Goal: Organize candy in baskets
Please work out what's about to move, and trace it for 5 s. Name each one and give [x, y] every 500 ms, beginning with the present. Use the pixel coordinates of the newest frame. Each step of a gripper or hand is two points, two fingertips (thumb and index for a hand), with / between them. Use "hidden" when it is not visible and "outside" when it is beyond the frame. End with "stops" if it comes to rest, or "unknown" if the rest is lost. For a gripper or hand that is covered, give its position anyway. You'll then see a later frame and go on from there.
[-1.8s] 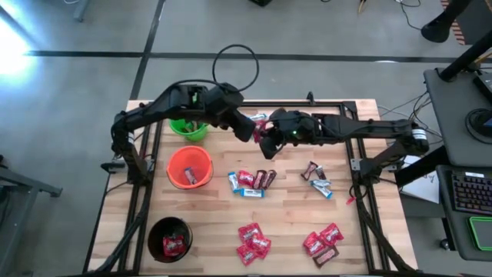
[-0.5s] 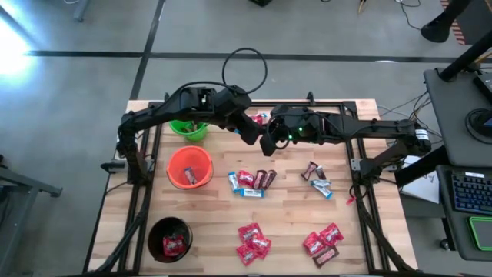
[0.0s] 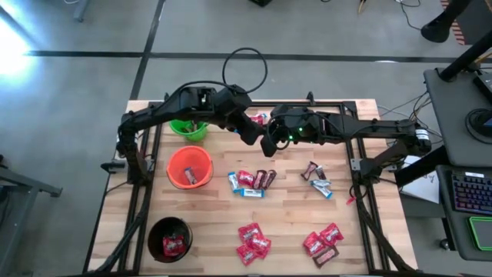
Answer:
red candy packet: [258, 124] [258, 124] [240, 127] [222, 140] [202, 197] hidden hidden hidden hidden [163, 236] [163, 236]
robot's left gripper: [252, 126]/[252, 126] [253, 126]/[253, 126] [249, 127]/[249, 127] [221, 143]/[221, 143] [197, 192]/[197, 192] [164, 231]/[164, 231] [153, 235]/[153, 235] [151, 234]/[157, 236] [174, 213]/[180, 216] [194, 178]/[199, 181] [190, 143]/[195, 147]
robot's right gripper: [257, 129]/[257, 129] [256, 132]/[259, 128] [259, 135]/[265, 128] [269, 141]/[275, 134] [276, 144]/[282, 137] [280, 146]/[287, 138] [279, 145]/[287, 138] [279, 145]/[287, 138] [279, 146]/[285, 138] [270, 132]/[278, 126] [269, 127]/[275, 119]

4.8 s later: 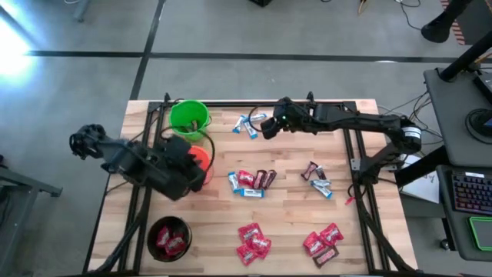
robot's left gripper: [196, 156]/[201, 160] [175, 121]/[179, 125] [160, 106]/[164, 110] [159, 98]/[164, 101] [155, 95]/[160, 98] stops
robot's right gripper: [267, 123]/[275, 118] [270, 125]/[275, 116] [269, 120]/[275, 113] [260, 110]/[268, 109] [262, 116]/[264, 109] [264, 115]/[265, 107] [264, 120]/[266, 112] [259, 116]/[260, 108] [260, 119]/[262, 112] [259, 121]/[260, 115] [260, 123]/[260, 122]

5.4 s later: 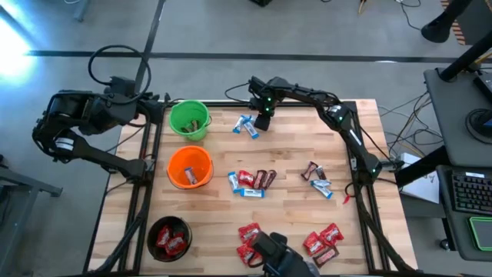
blue and white candy bar: [258, 120] [250, 121] [238, 130] [221, 140] [208, 148] [198, 162] [194, 162] [196, 171] stops
robot's left gripper: [153, 94]/[159, 96] [154, 95]/[159, 97] [152, 95]/[157, 97] [147, 97]/[152, 100] [145, 97]/[150, 100] [147, 99]/[151, 101] [148, 100]/[152, 103] [147, 100]/[152, 103] [148, 101]/[152, 104] [150, 102]/[154, 104] [146, 100]/[150, 103]
robot's right gripper: [261, 123]/[262, 122] [257, 120]/[257, 119] [245, 133]/[245, 132] [223, 149]/[223, 148] [210, 152]/[210, 151] [202, 165]/[202, 164] [196, 166]/[197, 165] [194, 166]/[197, 159] [204, 157]/[207, 150] [233, 129]/[238, 126] [244, 131]/[248, 128]

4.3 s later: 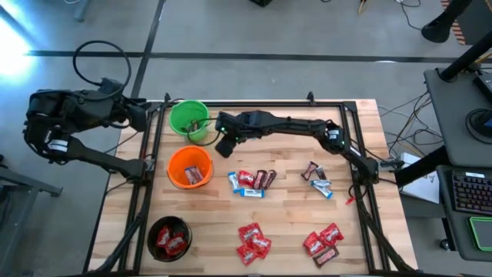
blue and white candy bar: hidden hidden hidden [251, 129] [251, 129] [251, 129] hidden [240, 135] hidden [234, 115] [230, 115]
hand on the right: outside outside outside outside outside outside outside outside [234, 55]/[228, 59] [294, 36]/[287, 39] outside
robot's left gripper: [148, 101]/[153, 104] [149, 101]/[153, 104] [142, 99]/[146, 102] [140, 99]/[145, 102] [142, 99]/[146, 102] [142, 99]/[146, 102] [144, 99]/[148, 102] [143, 99]/[147, 102] [143, 100]/[148, 103] [139, 98]/[143, 101] [137, 96]/[142, 99]
robot's right gripper: [227, 138]/[232, 133] [240, 131]/[244, 128] [247, 129]/[252, 126] [250, 133]/[255, 130] [252, 134]/[257, 131] [254, 134]/[255, 133] [254, 134]/[254, 134] [247, 137]/[247, 137] [236, 131]/[236, 131] [237, 125]/[237, 125] [232, 123]/[232, 123]

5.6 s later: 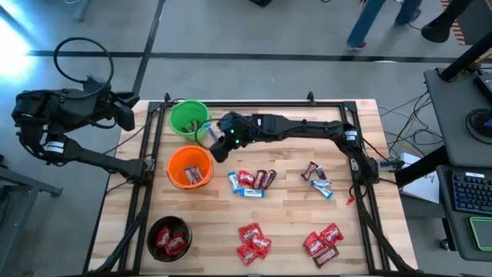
blue and white candy bar: [211, 132] [202, 148] [197, 157] [198, 162] [201, 171] stops
robot's right gripper: [216, 144]/[216, 144] [206, 159]/[207, 159] [199, 164]/[199, 164] [196, 166]/[200, 161] [213, 147]/[219, 143] [229, 120]/[235, 120] [235, 122]/[241, 123] [239, 120]/[245, 121] [238, 122]/[244, 122] [238, 124]/[244, 125] [238, 127]/[243, 128]

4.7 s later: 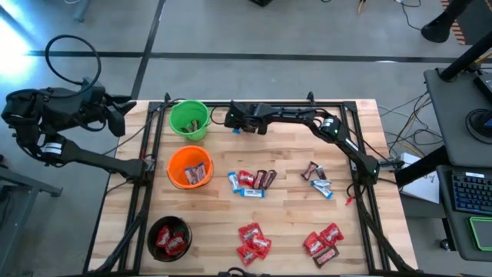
blue and white candy bar: [240, 124] [241, 130] [241, 135] [242, 141] [241, 144] [243, 144] [242, 145] [241, 146] [241, 146] [243, 145] [246, 144]
robot's right gripper: [238, 126]/[244, 127] [239, 129]/[242, 129] [245, 137]/[245, 137] [242, 143]/[242, 143] [241, 144]/[241, 144] [242, 146]/[242, 146] [241, 146]/[242, 146] [239, 147]/[244, 146] [236, 152]/[244, 151] [239, 145]/[246, 145] [247, 150]/[250, 149]

